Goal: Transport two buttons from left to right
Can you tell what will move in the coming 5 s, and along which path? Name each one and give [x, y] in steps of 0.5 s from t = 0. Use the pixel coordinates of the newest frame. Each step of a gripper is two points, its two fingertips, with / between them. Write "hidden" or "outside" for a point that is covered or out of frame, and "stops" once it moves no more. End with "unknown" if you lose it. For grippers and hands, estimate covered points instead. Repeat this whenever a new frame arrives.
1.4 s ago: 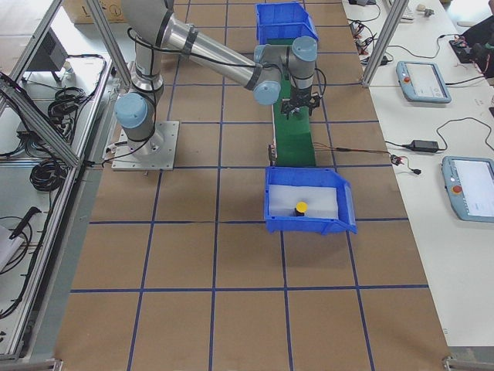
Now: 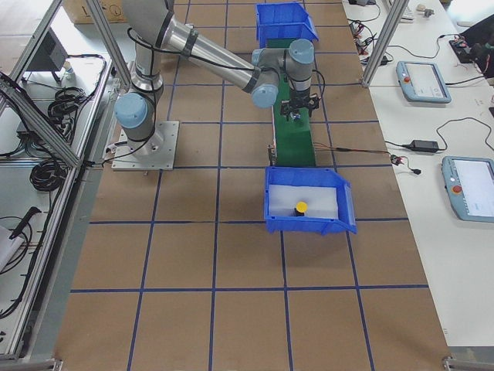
red push button: [296, 114] [296, 115] [296, 117] [296, 118] [299, 119] [301, 121] [305, 143] [308, 165] [311, 186] [308, 187] [305, 189]
gripper: [287, 120]/[310, 117] [287, 120]/[310, 117] [287, 121]/[310, 118] [287, 121]/[310, 118] [292, 123]/[308, 121] [297, 127]/[306, 125] [300, 148]/[309, 147] [303, 170]/[313, 169] [306, 190]/[316, 190] [303, 190]/[318, 190] [300, 190]/[320, 190]

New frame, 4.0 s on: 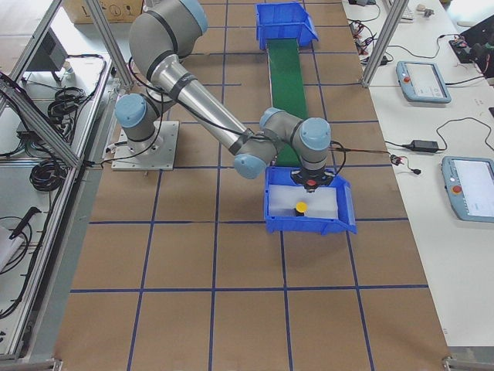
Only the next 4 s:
gripper: [306, 190]/[316, 190] [303, 190]/[318, 190] [300, 190]/[320, 190] [297, 190]/[323, 189] [288, 135]/[312, 141] [279, 83]/[301, 95] [277, 75]/[293, 77] [276, 68]/[285, 60] [275, 63]/[279, 48]

